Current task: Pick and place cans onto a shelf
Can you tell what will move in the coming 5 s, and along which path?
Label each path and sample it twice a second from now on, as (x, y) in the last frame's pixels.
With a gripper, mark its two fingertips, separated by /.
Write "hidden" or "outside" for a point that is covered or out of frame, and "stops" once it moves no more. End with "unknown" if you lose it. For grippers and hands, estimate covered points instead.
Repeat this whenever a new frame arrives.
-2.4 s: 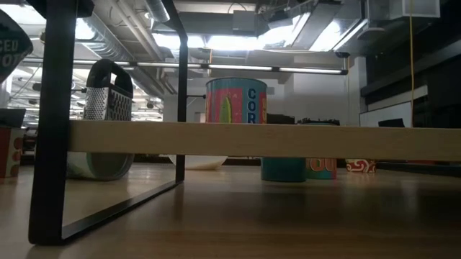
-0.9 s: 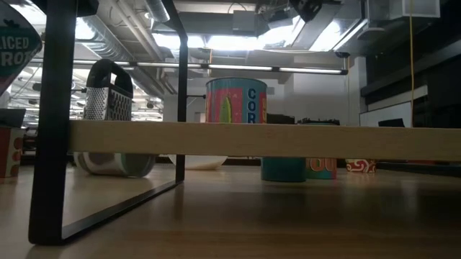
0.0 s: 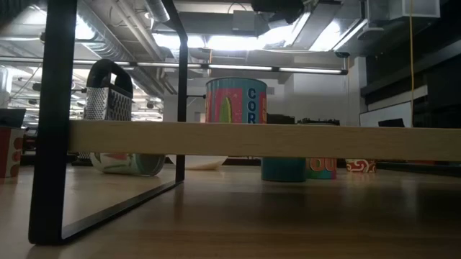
sliced carrots can: (3, 4) hidden hidden hidden hidden hidden hidden hidden hidden hidden (286, 19)
green and white can: (128, 151) (125, 151) (120, 151) (112, 152) (106, 153) (104, 153) (105, 153) stops
robot's right gripper: outside/(254, 6) outside outside outside outside outside outside outside outside outside outside

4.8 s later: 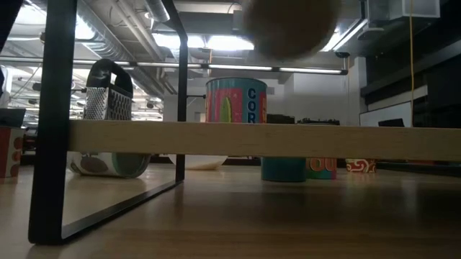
sliced carrots can: (290, 13) (280, 28) (270, 44) (261, 60) (257, 76) stops
robot's left gripper: outside (239, 9)/(238, 8) (231, 11)/(228, 10) (229, 13)/(225, 11) (235, 15)/(221, 7) (245, 10)/(229, 1) outside outside (54, 14)/(45, 9) outside outside

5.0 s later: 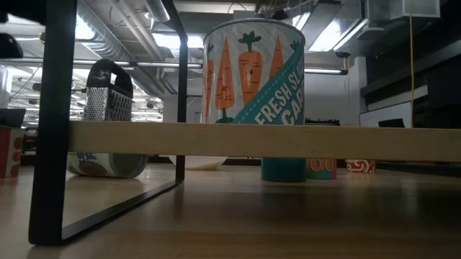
diced tomatoes can: (6, 153) (6, 153) (6, 153) (7, 152) (5, 96) hidden hidden hidden hidden (340, 83) (336, 89)
robot's left gripper: outside outside outside outside outside outside outside outside outside (352, 36)/(352, 36) (320, 70)/(320, 70)

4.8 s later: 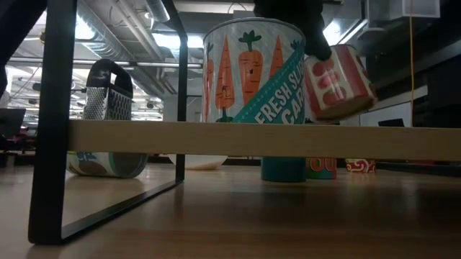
diced tomatoes can: (339, 83) (330, 100) (326, 108) (327, 108) (327, 108) (327, 108) (327, 108) (327, 107) (340, 99) (369, 84) (383, 74)
robot's left gripper: (328, 56)/(328, 55) (317, 77)/(316, 76) (320, 77)/(317, 72) (330, 67)/(327, 61) outside outside (137, 17)/(129, 10) (140, 21)/(131, 14) (144, 18)/(136, 10) stops
robot's right gripper: outside outside outside outside outside outside/(339, 19) (369, 59)/(334, 71) (353, 102)/(327, 106) (354, 81)/(352, 83) (393, 38)/(390, 40) (413, 26)/(407, 31)

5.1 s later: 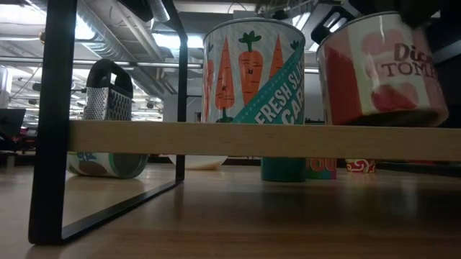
green and white can: (107, 153) (107, 153) (107, 153) (107, 153) (107, 153) (107, 153) (107, 153) (107, 153) (111, 153) (127, 152) (156, 152)
robot's left gripper: (146, 16)/(138, 8) (146, 16)/(138, 8) (130, 13)/(121, 6) outside (60, 70)/(56, 66) (55, 101)/(56, 98) (74, 101)/(73, 97) (60, 128)/(58, 129) (64, 146)/(60, 149) (95, 145)/(93, 146) (124, 149)/(127, 150)
robot's right gripper: (414, 22)/(403, 31) (432, 9)/(409, 27) outside outside outside outside outside (282, 13)/(278, 18) (282, 13)/(278, 18) (282, 13)/(278, 18) (271, 47)/(268, 50)

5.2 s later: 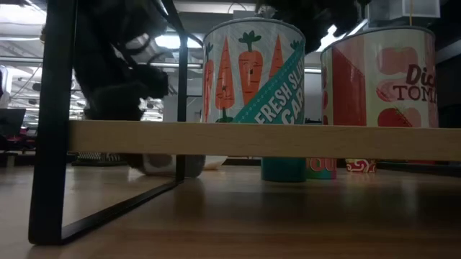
green and white can: (168, 153) (186, 153) (193, 153) (192, 153) (189, 153) (192, 145) (211, 123) (288, 74) (368, 78) (432, 100) (435, 133)
robot's left gripper: (135, 166)/(138, 167) (161, 168)/(165, 167) (166, 166)/(170, 165) (166, 165)/(170, 164) (165, 166)/(168, 165) (167, 165)/(171, 164) stops
robot's right gripper: (264, 73)/(261, 74) (254, 98)/(251, 99) (242, 132)/(238, 130) (224, 155)/(221, 151) (217, 157)/(216, 156) (219, 155)/(219, 155) (237, 132)/(236, 132) (289, 84)/(288, 84) (389, 57)/(388, 58) (454, 92)/(453, 93) outside

